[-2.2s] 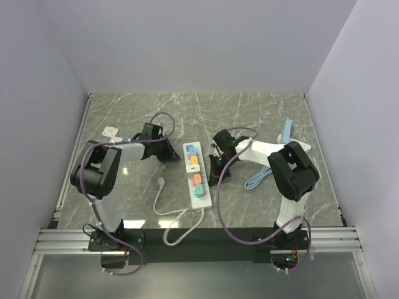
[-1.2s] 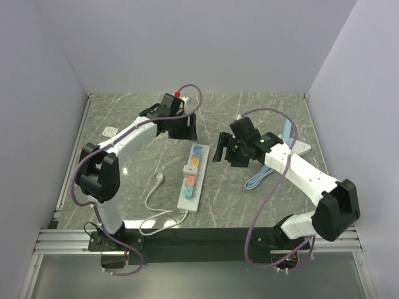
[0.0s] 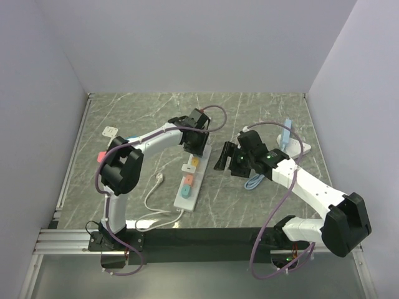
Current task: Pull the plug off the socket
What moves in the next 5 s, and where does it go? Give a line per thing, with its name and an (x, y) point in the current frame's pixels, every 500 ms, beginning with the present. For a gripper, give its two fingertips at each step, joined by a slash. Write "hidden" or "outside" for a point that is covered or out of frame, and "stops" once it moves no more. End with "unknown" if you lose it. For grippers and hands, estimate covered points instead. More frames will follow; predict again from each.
white power strip with coloured sockets: (193, 178) (201, 160) (200, 163) (201, 167) (202, 170) (204, 170) (205, 171) (205, 170) (204, 166) (202, 165) (201, 165)
light blue plug: hidden (198, 136) (196, 141) (195, 139) (181, 137) (154, 137) (127, 137) (127, 136) hidden (126, 136) (125, 136)
yellow plug: (195, 161) (196, 148) (194, 152) (193, 156) (194, 160) (195, 160) (196, 160) (196, 159) (195, 156) (194, 155) (189, 152)
white plug adapter: (189, 168) (189, 157) (188, 161) (188, 165) (190, 169) (192, 169) (193, 169) (193, 168) (191, 165) (190, 164) (189, 163)
salmon plug: (189, 179) (191, 168) (191, 173) (192, 175) (195, 178) (196, 178) (198, 179) (198, 177) (196, 174) (194, 173) (193, 173)
teal plug: (186, 191) (189, 179) (189, 184) (191, 187) (196, 189) (197, 189) (199, 190) (199, 188) (197, 186) (195, 184) (193, 184)
robot's left gripper: (196, 153)/(202, 155) (198, 137)/(203, 137) (197, 141)/(201, 142) (191, 142)/(196, 142) (180, 133)/(184, 133) (134, 139)/(138, 136) (120, 141)/(131, 131) (136, 137)/(149, 128) (182, 153)/(194, 150) (194, 157)/(200, 156) (191, 156)/(195, 155)
robot's right gripper: (215, 168)/(231, 173) (199, 170)/(212, 173) (199, 166)/(205, 167) (198, 167)/(204, 168) (201, 169)/(206, 170) (204, 168)/(209, 170) (204, 168)/(210, 170) (204, 167)/(209, 168) (202, 164)/(208, 166) (200, 163)/(206, 164) (198, 163)/(204, 164)

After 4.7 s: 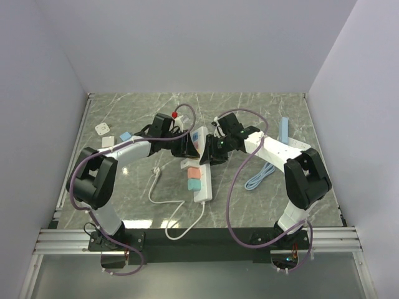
yellow plug: (194, 154) (187, 151) (160, 140) (137, 137) (135, 139) hidden hidden (137, 138) (137, 138) hidden hidden
white plug adapter: (190, 163) (188, 163) (189, 164) (191, 165) (191, 166) (190, 164) (189, 162) (189, 162) (188, 162) (174, 151) (146, 138)
robot's left gripper: (195, 157)/(199, 156) (188, 155)/(192, 154) (178, 143)/(182, 141) (136, 141)/(140, 137) (124, 140)/(135, 129) (156, 144)/(167, 137) (177, 161)/(188, 158) (183, 162)/(194, 160) (189, 162)/(197, 161) (181, 157)/(188, 155) (141, 139)/(149, 133)

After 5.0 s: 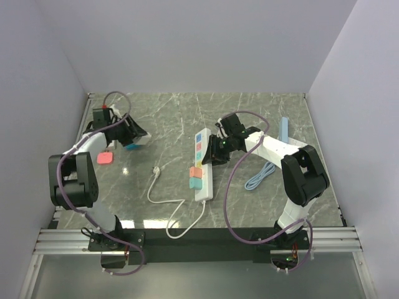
white plug adapter: (143, 138) (126, 134) (120, 137) (118, 140) (118, 140) (118, 140) (118, 140) hidden hidden hidden hidden
salmon plug: (196, 172) (197, 173) (197, 174) (196, 173) (195, 171) (194, 171) (193, 168) (183, 160) (161, 151) (134, 152) (129, 156)
robot's left gripper: (139, 139)/(147, 133) (122, 134)/(129, 126) (115, 140)/(121, 131) (114, 144)/(125, 129) (172, 159)/(184, 156) (188, 168)/(200, 168) (194, 171)/(199, 170) (187, 164)/(191, 163) (159, 146)/(162, 144) (133, 152)/(137, 148) (124, 158)/(131, 151)
robot's right gripper: (203, 163)/(208, 165) (203, 164)/(209, 166) (203, 165)/(209, 166) (203, 164)/(208, 165) (201, 163)/(207, 164) (201, 162)/(206, 164) (200, 160)/(206, 162) (197, 155)/(202, 157) (202, 163)/(208, 165) stops

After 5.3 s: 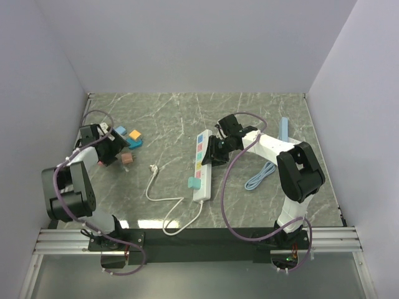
white power strip with coloured sockets: (203, 166) (202, 164) (201, 162) (201, 162) (202, 161) (203, 158) (207, 157) (227, 158) (258, 149) (262, 146) (262, 145)
teal plug: (195, 183) (193, 181) (191, 179) (191, 179) (192, 177) (193, 173) (186, 165) (159, 149) (123, 146) (118, 150) (117, 152)
robot's left gripper: (117, 158)/(129, 144) (157, 163)/(170, 158) (180, 179)/(193, 178) (190, 178)/(199, 178) (193, 178)/(197, 178) (195, 171)/(199, 170) (194, 170)/(198, 169) (159, 146)/(163, 144) (123, 145)/(127, 142) (115, 151)/(120, 146) (109, 152)/(121, 137)
robot's right gripper: (203, 164)/(208, 166) (202, 162)/(208, 164) (201, 160)/(207, 162) (201, 160)/(207, 162) (201, 160)/(207, 163) (197, 159)/(207, 163) (200, 160)/(206, 162) (221, 162)/(227, 165) (252, 152)/(257, 156) (259, 149)/(264, 154) (261, 134)/(271, 144)

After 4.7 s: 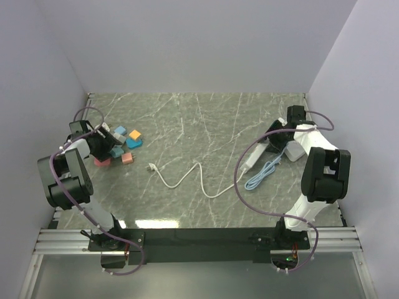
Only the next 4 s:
white power strip with coloured sockets: (262, 145) (261, 145) (261, 144) (262, 144) (271, 144) stops
coiled light blue cable: (260, 176) (260, 176) (260, 176) (261, 176) (267, 177) (271, 177) stops
robot's left gripper: (112, 154)/(121, 143) (106, 144)/(118, 129) (113, 145)/(125, 132) (117, 150)/(128, 136) (130, 151)/(140, 139) (145, 151)/(155, 142) (145, 148)/(155, 141) (133, 141)/(147, 135) (127, 138)/(143, 132)
robot's right gripper: (259, 142)/(267, 150) (254, 130)/(265, 138) (200, 159)/(214, 158) (206, 167)/(206, 167) (267, 144)/(267, 144) (278, 140)/(285, 146) (265, 126)/(282, 137) (267, 141)/(284, 146) (263, 150)/(280, 155)

